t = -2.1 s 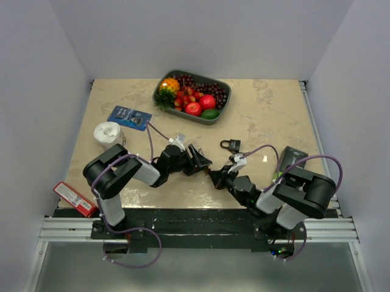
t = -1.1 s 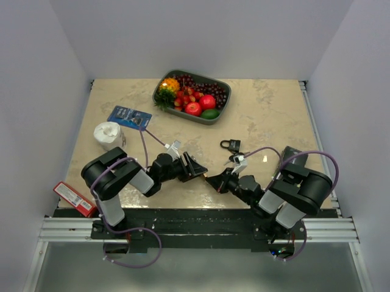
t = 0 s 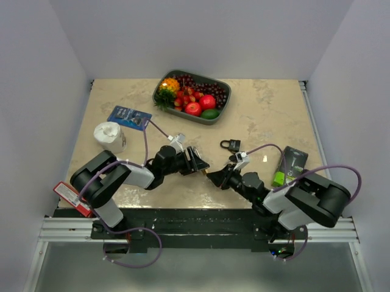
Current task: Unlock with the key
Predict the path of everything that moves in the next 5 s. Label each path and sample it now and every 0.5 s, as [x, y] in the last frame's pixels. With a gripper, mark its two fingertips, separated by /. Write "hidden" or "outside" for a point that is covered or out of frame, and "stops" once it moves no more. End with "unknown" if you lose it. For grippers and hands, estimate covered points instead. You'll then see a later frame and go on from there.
brass padlock: [200, 162] [197, 158] [198, 164] [197, 165] [197, 170] [196, 172] [192, 169] [187, 167] [184, 166] [179, 165] [174, 164]
small silver keys: [207, 175] [204, 178] [197, 184] [193, 186] [191, 190] [191, 191] [185, 186] [177, 182] [170, 182] [167, 180] [163, 178]
robot's left gripper: [201, 168]/[209, 165] [195, 164]/[204, 163] [196, 170]/[203, 173] [197, 171]/[201, 177] [198, 175]/[200, 180] [197, 175]/[199, 180] [190, 169]/[196, 175] [180, 167]/[189, 172] [175, 166]/[185, 171] [171, 165]/[181, 170] [167, 165]/[177, 169]
robot's right gripper: [207, 173]/[209, 173] [207, 166]/[218, 164] [210, 148]/[218, 144] [206, 155]/[209, 147] [196, 160]/[197, 152] [196, 158]/[197, 154] [196, 155]/[199, 152] [192, 153]/[195, 152] [192, 153]/[193, 153] [193, 148]/[201, 146] [209, 140]/[219, 137]

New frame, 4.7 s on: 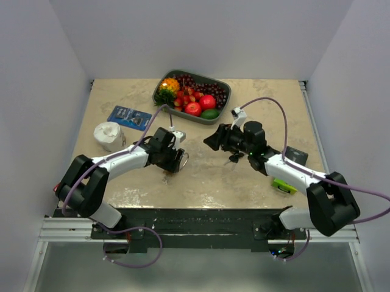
brass padlock: [176, 165] [172, 162] [166, 157] [157, 149] [154, 145] stops
small silver keys: [165, 179] [162, 176] [157, 172] [152, 165] [150, 160] stops
robot's left gripper: [168, 165]/[178, 170] [164, 163]/[175, 167] [158, 158]/[169, 163] [148, 148]/[159, 151] [143, 144]/[155, 146] [146, 144]/[158, 146] [147, 144]/[163, 146] [142, 116]/[163, 120] [143, 112]/[164, 117] [146, 112]/[166, 118] [147, 113]/[167, 119]
robot's right gripper: [204, 141]/[213, 139] [213, 141]/[224, 139] [226, 138]/[240, 135] [228, 141]/[242, 138] [228, 143]/[242, 140] [228, 145]/[242, 142] [228, 145]/[242, 142] [230, 152]/[245, 149] [231, 155]/[244, 156] [228, 157]/[241, 159] [227, 153]/[240, 156]

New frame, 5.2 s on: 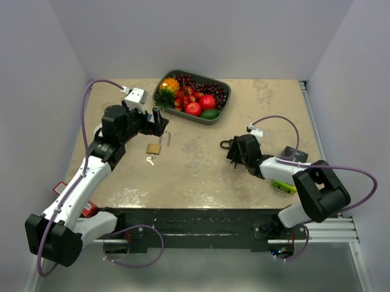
robot's right gripper: [229, 152]/[242, 156] [234, 150]/[247, 154] [233, 149]/[244, 154] [234, 148]/[243, 152] [236, 149]/[241, 151] [236, 149]/[241, 152] [236, 152]/[241, 156] [232, 149]/[237, 154] [232, 149]/[234, 151] [232, 148]/[233, 149] [235, 147]/[235, 148]

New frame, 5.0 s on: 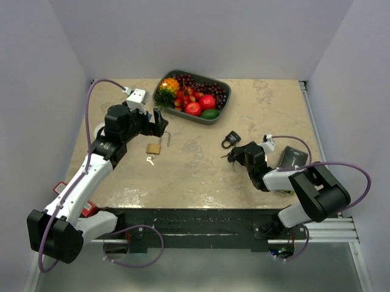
black-headed key bunch: [232, 158] [225, 149] [209, 146] [199, 152] [197, 155] [198, 155] [198, 156] [197, 156] [197, 156] [200, 153] [223, 131]
robot's left gripper: [147, 116]/[167, 122] [156, 118]/[174, 125] [180, 128]/[190, 140] [187, 135]/[193, 144] [194, 144]/[195, 147] [195, 146]/[195, 146] [195, 146]/[195, 147] [195, 147]/[195, 147] [195, 147]/[195, 147] [192, 138]/[197, 151] [199, 143]/[210, 158]
robot's right gripper: [235, 148]/[235, 148] [226, 142]/[226, 143] [209, 138]/[209, 138] [199, 147]/[199, 147] [196, 149]/[197, 149] [197, 148]/[197, 148] [197, 149]/[197, 147] [196, 152]/[196, 149] [196, 152]/[196, 151] [198, 148]/[198, 148] [227, 126]/[227, 126]

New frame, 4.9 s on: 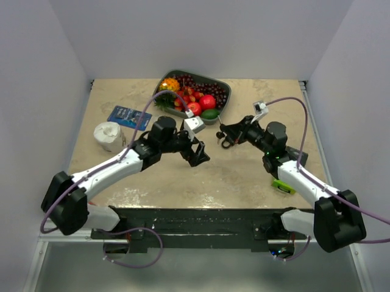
black padlock: [231, 139] [231, 139] [231, 139] [231, 140] [230, 141] [223, 150] [217, 156] [214, 158] [214, 154] stops
black-headed key bunch: [221, 132] [244, 126] [252, 133] [252, 133] [250, 133] [247, 135] [245, 137] [246, 137] [246, 138] [246, 139] [245, 142]
robot's left gripper: [199, 142]/[209, 157] [214, 138]/[226, 151] [216, 139]/[227, 152] [224, 134]/[235, 147] [229, 136]/[235, 145] [220, 149]/[224, 158] [210, 153]/[217, 163] [201, 153]/[212, 168] [192, 146]/[206, 159] [183, 138]/[200, 148] [184, 146]/[202, 153]
robot's right gripper: [223, 127]/[223, 127] [247, 122]/[247, 122] [255, 127]/[255, 127] [255, 127]/[255, 127] [252, 127]/[252, 127] [248, 130]/[248, 130] [248, 132]/[248, 132] [248, 133]/[248, 133] [248, 134]/[248, 134] [248, 135]/[248, 135] [247, 138]/[247, 138]

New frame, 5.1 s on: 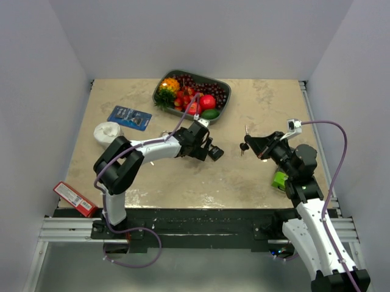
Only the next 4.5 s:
black-headed key bunch: [245, 142] [245, 142] [244, 145] [245, 148] [244, 150] [244, 150] [235, 151] [226, 151] [221, 153] [218, 153]
robot's left gripper: [184, 148]/[202, 155] [189, 140]/[207, 146] [187, 144]/[206, 149] [197, 152]/[215, 150] [208, 152]/[225, 150] [208, 148]/[226, 148] [204, 129]/[222, 127] [212, 145]/[229, 141] [219, 145]/[226, 143] [222, 143]/[222, 143]
robot's right gripper: [247, 138]/[247, 138] [247, 138]/[247, 138] [246, 141]/[246, 141] [247, 144]/[247, 144] [246, 146]/[246, 146] [246, 146]/[246, 146] [237, 151]/[237, 151] [225, 148]/[225, 148] [221, 148]/[221, 148] [219, 150]/[219, 150]

